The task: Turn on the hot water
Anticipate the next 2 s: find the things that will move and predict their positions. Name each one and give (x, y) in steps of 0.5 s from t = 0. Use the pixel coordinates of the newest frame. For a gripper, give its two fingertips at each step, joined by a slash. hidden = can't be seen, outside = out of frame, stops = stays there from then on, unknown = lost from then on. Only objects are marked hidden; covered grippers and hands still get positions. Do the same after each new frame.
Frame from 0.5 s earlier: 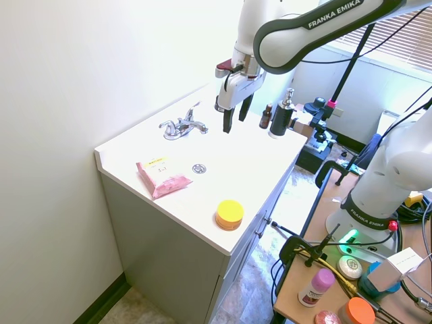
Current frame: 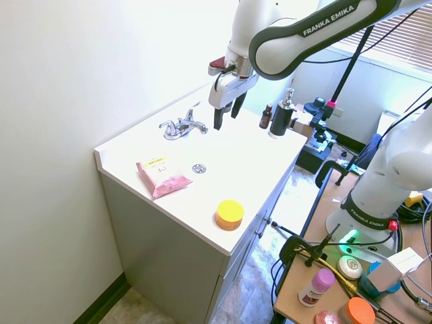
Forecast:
robot gripper: (217, 129)/(234, 117) (177, 122)/(196, 110) (157, 123)/(177, 111) (159, 125)/(179, 112) (171, 128)/(190, 115)

